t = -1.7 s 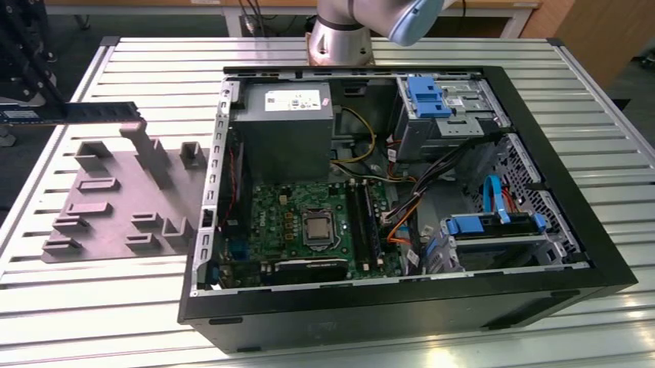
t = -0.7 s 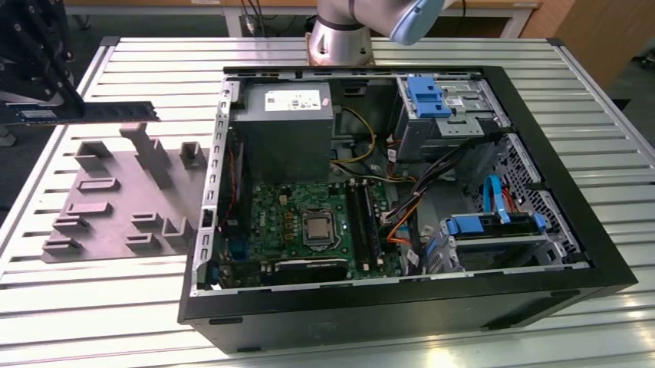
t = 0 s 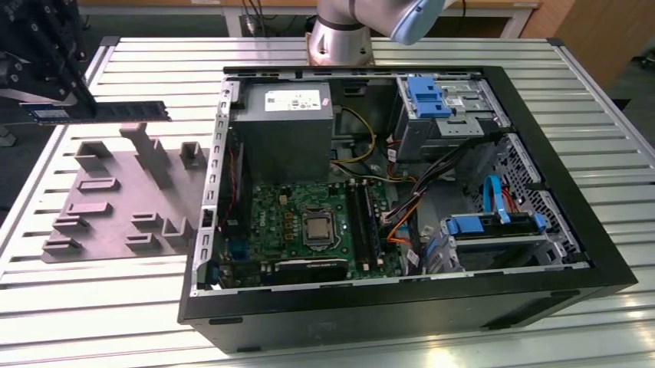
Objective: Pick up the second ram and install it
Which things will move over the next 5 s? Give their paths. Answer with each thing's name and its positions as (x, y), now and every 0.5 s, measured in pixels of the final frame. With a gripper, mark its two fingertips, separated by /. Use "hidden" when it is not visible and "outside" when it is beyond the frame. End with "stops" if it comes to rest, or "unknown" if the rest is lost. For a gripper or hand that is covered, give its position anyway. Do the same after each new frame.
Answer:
blue RAM stick: (97, 112) (106, 112) (115, 111) (121, 111) (127, 111) (131, 111) (136, 111) (140, 111) (145, 111) (150, 110) (163, 110)
gripper: (85, 125)/(84, 128) (94, 125)/(93, 128) (102, 125)/(101, 128) (109, 124)/(108, 127) (115, 124)/(113, 127) (118, 124)/(117, 127) (122, 124)/(120, 127) (125, 124)/(124, 127) (129, 123)/(128, 127) (135, 123)/(134, 126) (148, 123)/(147, 126)

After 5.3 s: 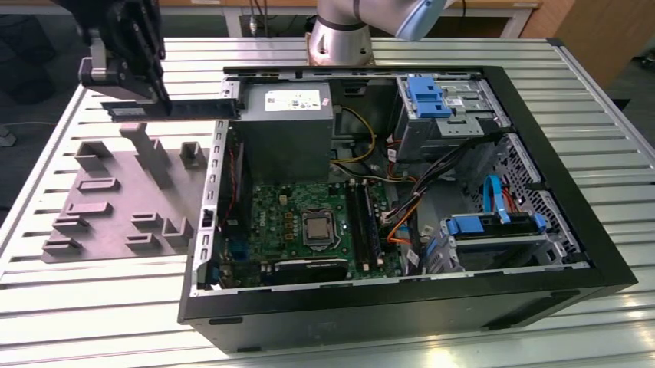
blue RAM stick: (173, 110) (188, 109) (203, 109) (217, 109) (231, 108) (243, 108) (255, 108) (266, 107) (278, 107) (291, 107) (304, 106)
gripper: (158, 122)/(158, 125) (174, 121)/(174, 124) (189, 121)/(188, 124) (203, 120)/(202, 123) (216, 119)/(216, 122) (229, 119)/(229, 122) (241, 118)/(241, 121) (253, 118)/(252, 121) (264, 117)/(263, 120) (277, 117)/(277, 120) (291, 116)/(291, 119)

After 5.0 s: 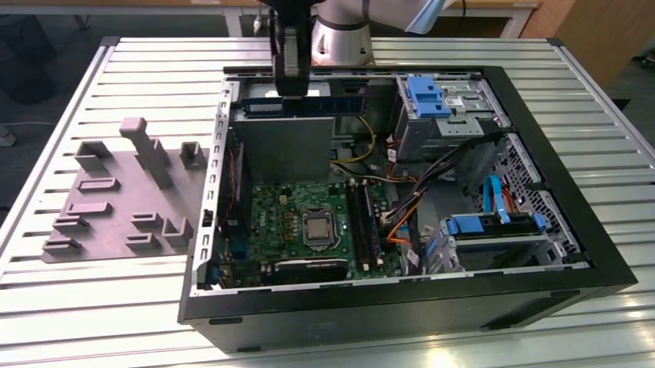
blue RAM stick: (304, 106) (320, 106) (336, 105) (347, 105) (356, 105) (366, 105) (376, 105) stops
gripper: (291, 116)/(291, 119) (306, 115)/(306, 118) (322, 115)/(322, 118) (336, 114)/(337, 117) (354, 113)/(355, 116) (362, 113)/(363, 116) stops

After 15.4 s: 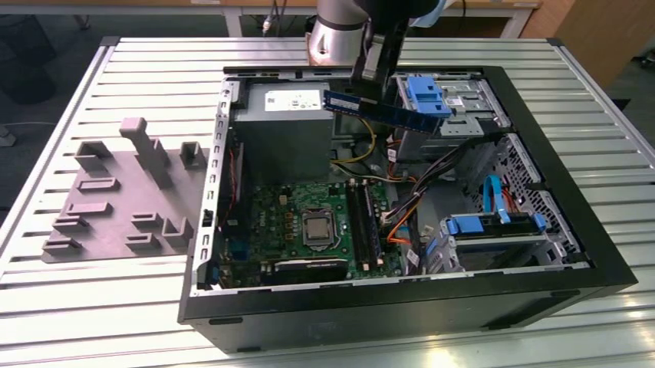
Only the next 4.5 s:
blue RAM stick: (382, 111) (382, 113) (382, 114) (382, 116) (382, 117) (382, 119) (382, 120) (381, 123) stops

